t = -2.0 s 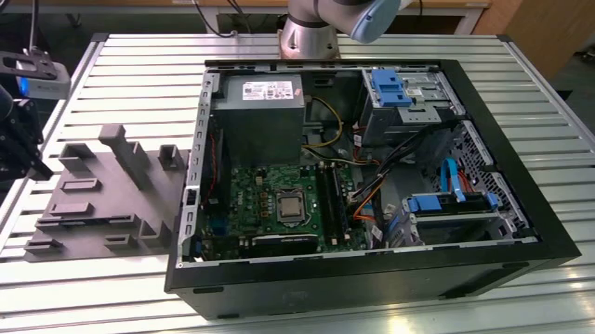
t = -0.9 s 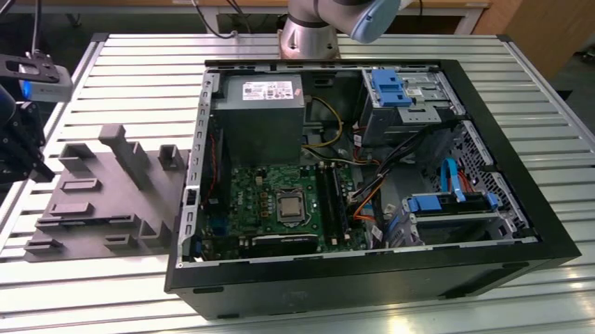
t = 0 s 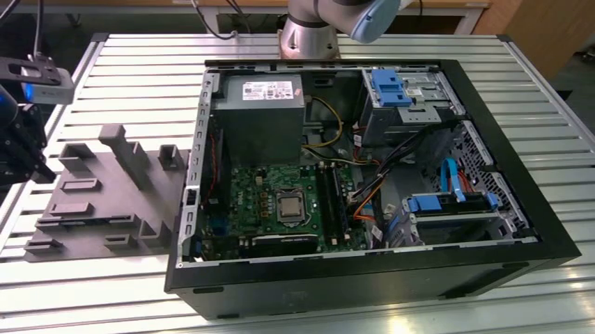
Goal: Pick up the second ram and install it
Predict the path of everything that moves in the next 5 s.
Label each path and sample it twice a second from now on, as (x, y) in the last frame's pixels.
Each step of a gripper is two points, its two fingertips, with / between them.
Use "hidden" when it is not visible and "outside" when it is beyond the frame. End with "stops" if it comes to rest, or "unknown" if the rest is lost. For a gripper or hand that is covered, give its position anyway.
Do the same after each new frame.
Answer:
gripper: (49, 186)/(49, 187) (50, 187)/(49, 187) (50, 188)/(50, 188) (51, 188)/(51, 189) (52, 189)/(52, 189) (53, 190)/(53, 190) (54, 191)/(54, 191) (55, 192)/(55, 192) stops

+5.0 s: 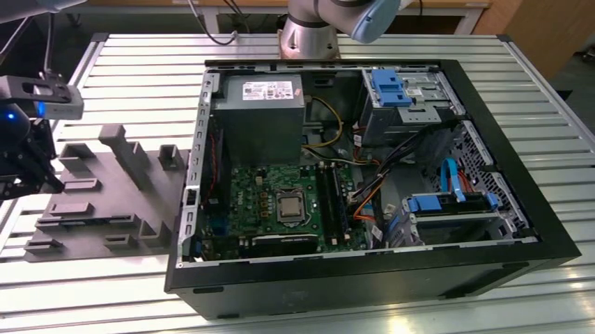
gripper: (57, 196)/(57, 196) (58, 197)/(58, 198) (59, 199)/(59, 199) (59, 201)/(59, 201) (60, 202)/(60, 203) (60, 204)/(60, 205) (61, 206)/(61, 206) (61, 208)/(61, 208) (62, 210)/(62, 210) stops

